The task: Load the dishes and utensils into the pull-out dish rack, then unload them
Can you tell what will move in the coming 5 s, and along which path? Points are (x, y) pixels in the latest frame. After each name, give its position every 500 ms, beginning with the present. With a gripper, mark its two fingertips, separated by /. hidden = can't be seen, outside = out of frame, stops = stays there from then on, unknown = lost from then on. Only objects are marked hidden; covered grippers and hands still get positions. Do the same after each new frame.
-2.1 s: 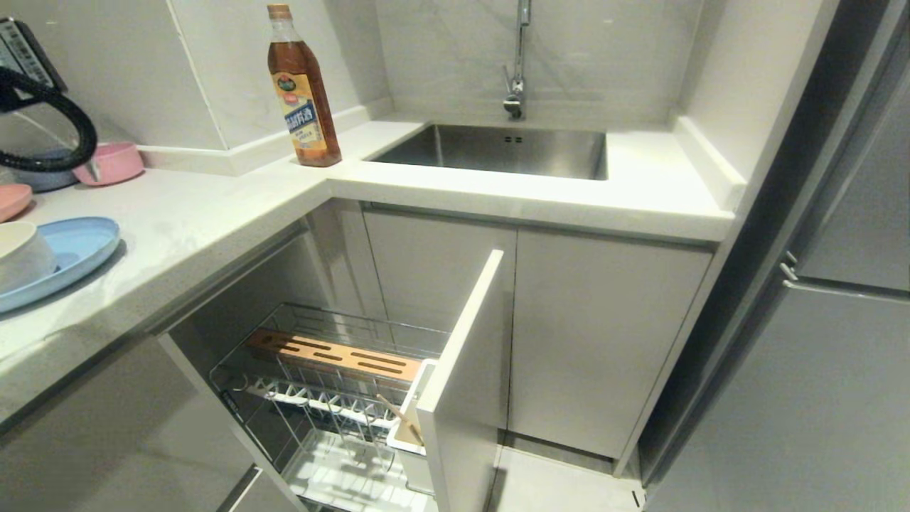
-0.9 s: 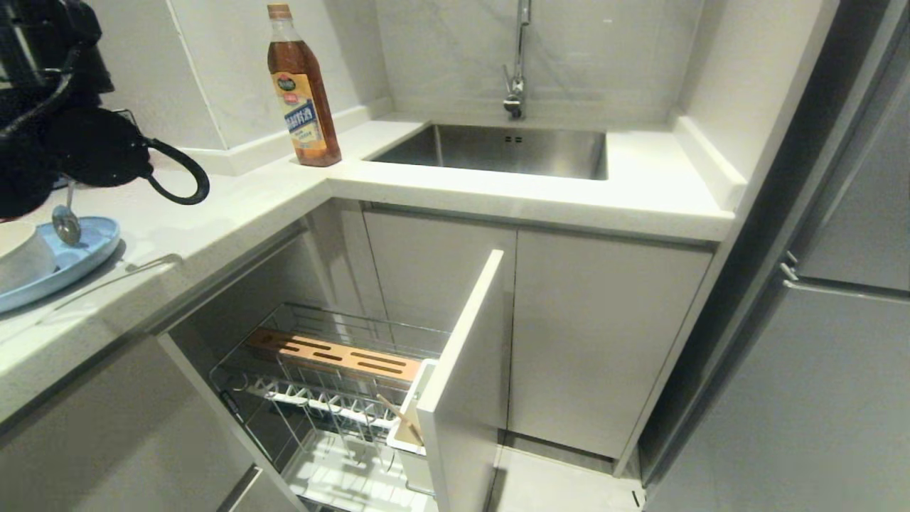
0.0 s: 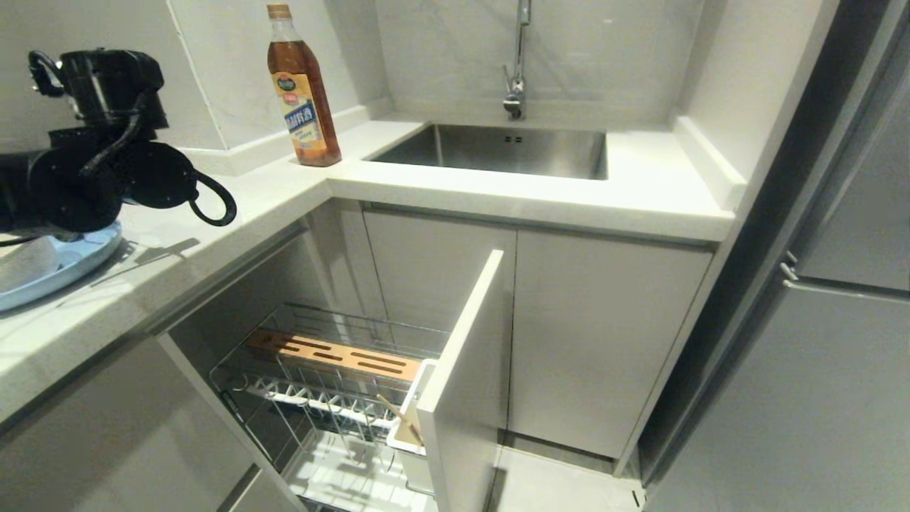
metal spoon: (85, 228) (108, 228) (109, 228) (109, 228) (109, 228) (109, 228) (109, 228) hidden hidden hidden hidden
robot's left gripper: (93, 174)/(97, 174) (108, 186)/(112, 186) (71, 185)/(139, 181) (43, 147)/(79, 144) (5, 46)/(7, 45) (145, 67)/(146, 66) (297, 247)/(299, 246) (335, 369)/(337, 369) (343, 408)/(385, 403) (346, 411)/(405, 398) (353, 414)/(417, 397)

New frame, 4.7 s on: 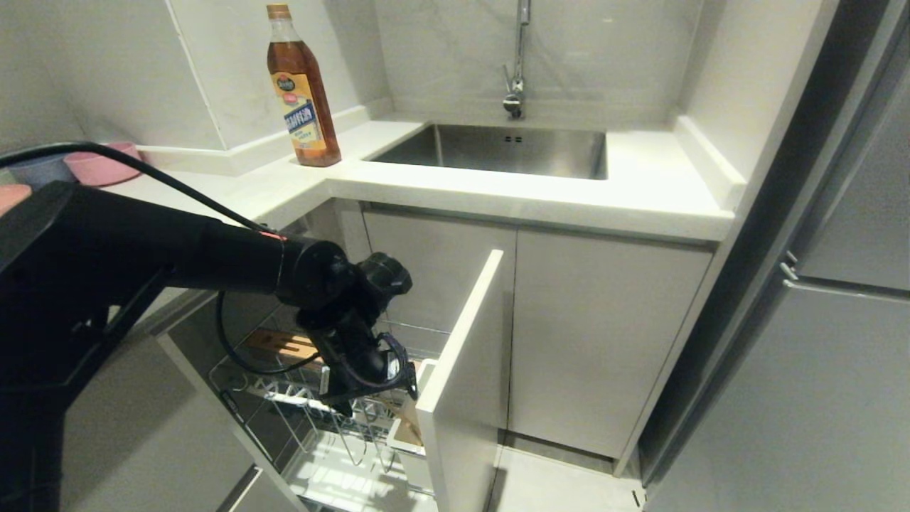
wooden chopsticks: (405, 421) (405, 421) (405, 421) (405, 421) (405, 421) (403, 418) (392, 395) (372, 365) (319, 308) (174, 180) (7, 75)
robot's left gripper: (348, 415)/(410, 400) (354, 417)/(419, 400) (354, 420)/(421, 403) (363, 421)/(414, 408) (388, 415)/(392, 414) (390, 411)/(394, 410) (384, 387)/(389, 385) (356, 360)/(361, 358) (308, 318)/(314, 317) (114, 156)/(121, 151) outside

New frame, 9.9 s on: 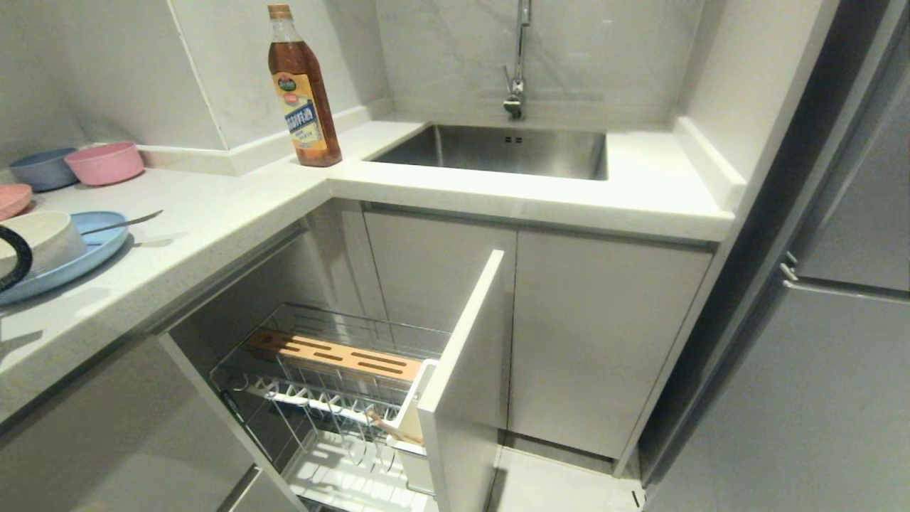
pull-out dish rack drawer: (380, 405) (380, 405) (380, 405) (380, 405) (380, 405) (380, 405) (376, 404) (363, 399) (342, 393) (317, 383) (300, 376)
robot's left gripper: outside outside outside (283, 91)/(284, 90) (452, 294)/(454, 293) (485, 360)/(487, 360) (466, 359)/(468, 359) (433, 339)/(435, 339) (378, 322)/(379, 322) (317, 312)/(318, 312) (286, 308)/(287, 308)

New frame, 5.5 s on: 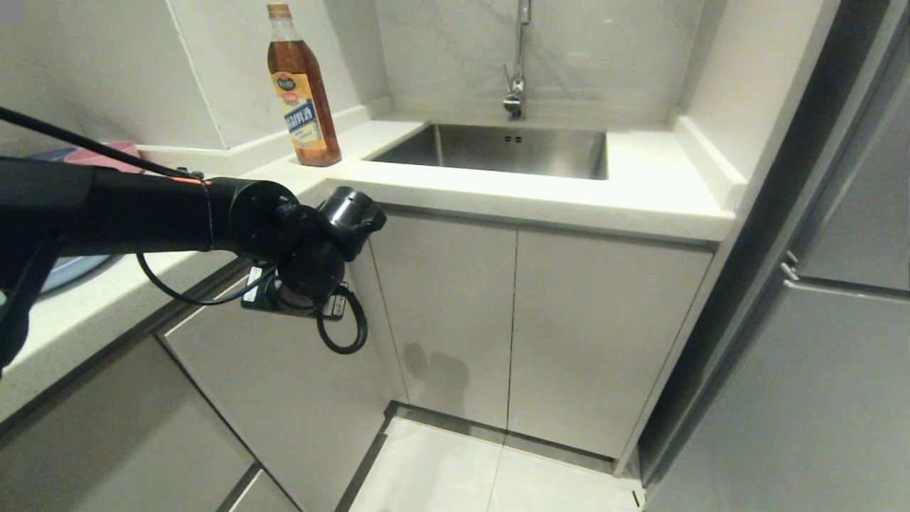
metal spoon: hidden hidden (109, 228) (109, 228) (109, 228) (109, 228) (109, 228) (112, 229) (152, 244) (192, 260) (213, 269)
pull-out dish rack drawer: (284, 368) (279, 366) (279, 366) (279, 366) (279, 366) (279, 366) (279, 366) (280, 367) (293, 386) (307, 404) (316, 417)
cream bowl: (21, 249) (21, 249) (21, 249) (21, 249) (21, 249) (21, 249) (21, 249) (24, 250) (71, 261) (117, 272) (141, 280)
robot's left gripper: (287, 308)/(288, 308) (291, 266)/(293, 266) (142, 146)/(144, 146) outside outside outside outside stops

